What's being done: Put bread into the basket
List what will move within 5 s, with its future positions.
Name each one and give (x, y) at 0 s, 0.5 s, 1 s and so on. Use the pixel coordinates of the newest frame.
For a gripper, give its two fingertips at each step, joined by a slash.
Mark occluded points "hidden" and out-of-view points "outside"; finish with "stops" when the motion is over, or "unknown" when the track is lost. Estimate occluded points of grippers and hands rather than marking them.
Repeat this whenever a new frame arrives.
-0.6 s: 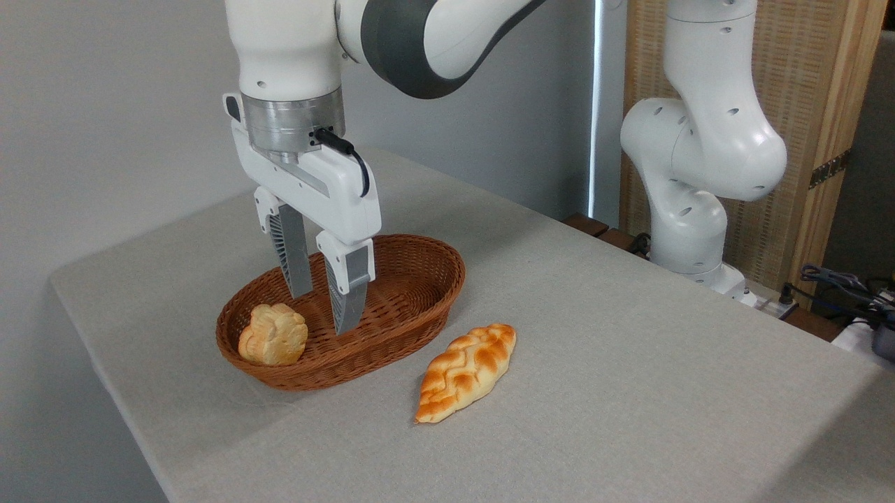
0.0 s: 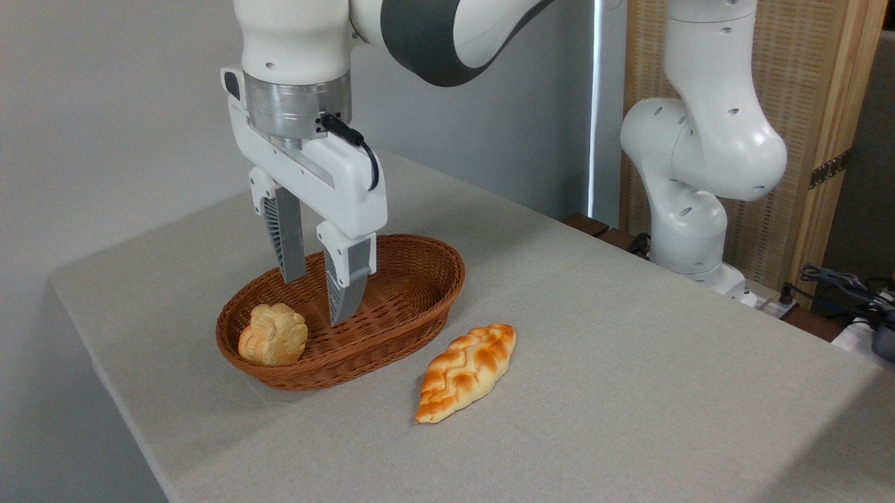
long braided bread: (466, 372) (466, 372) (466, 372) (466, 372) (466, 372) (466, 372) (466, 373) (468, 379) (462, 375) (431, 343) (390, 301)
robot gripper: (292, 281)/(338, 324) (354, 328)/(405, 366) (415, 376)/(471, 408) (418, 384)/(471, 417) (413, 382)/(462, 416) (416, 385)/(457, 413) (421, 389)/(452, 412) (427, 393)/(454, 413) (420, 381)/(449, 402) (389, 342)/(419, 364) (347, 295)/(377, 319)

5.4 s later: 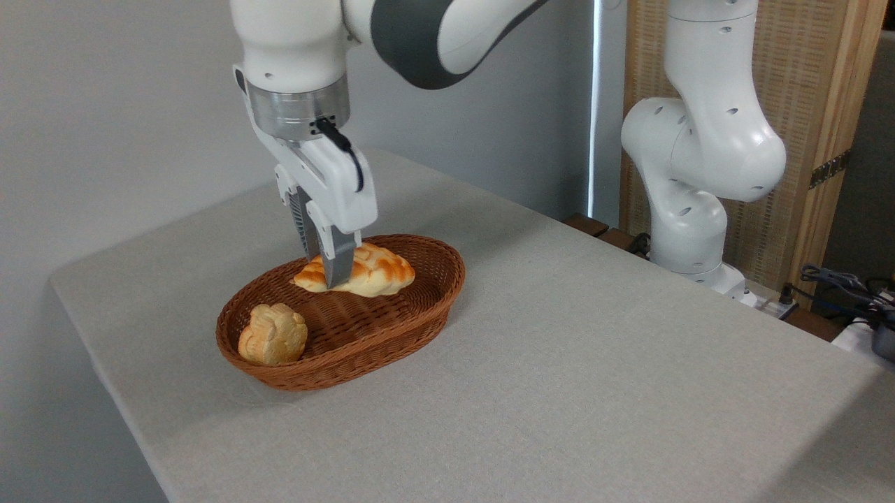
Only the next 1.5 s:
long braided bread: (357, 270) (323, 323) (322, 330) (322, 338)
robot gripper: (315, 264)/(336, 288) (305, 247)/(334, 285) (310, 265)/(347, 303) (315, 284)/(361, 320)

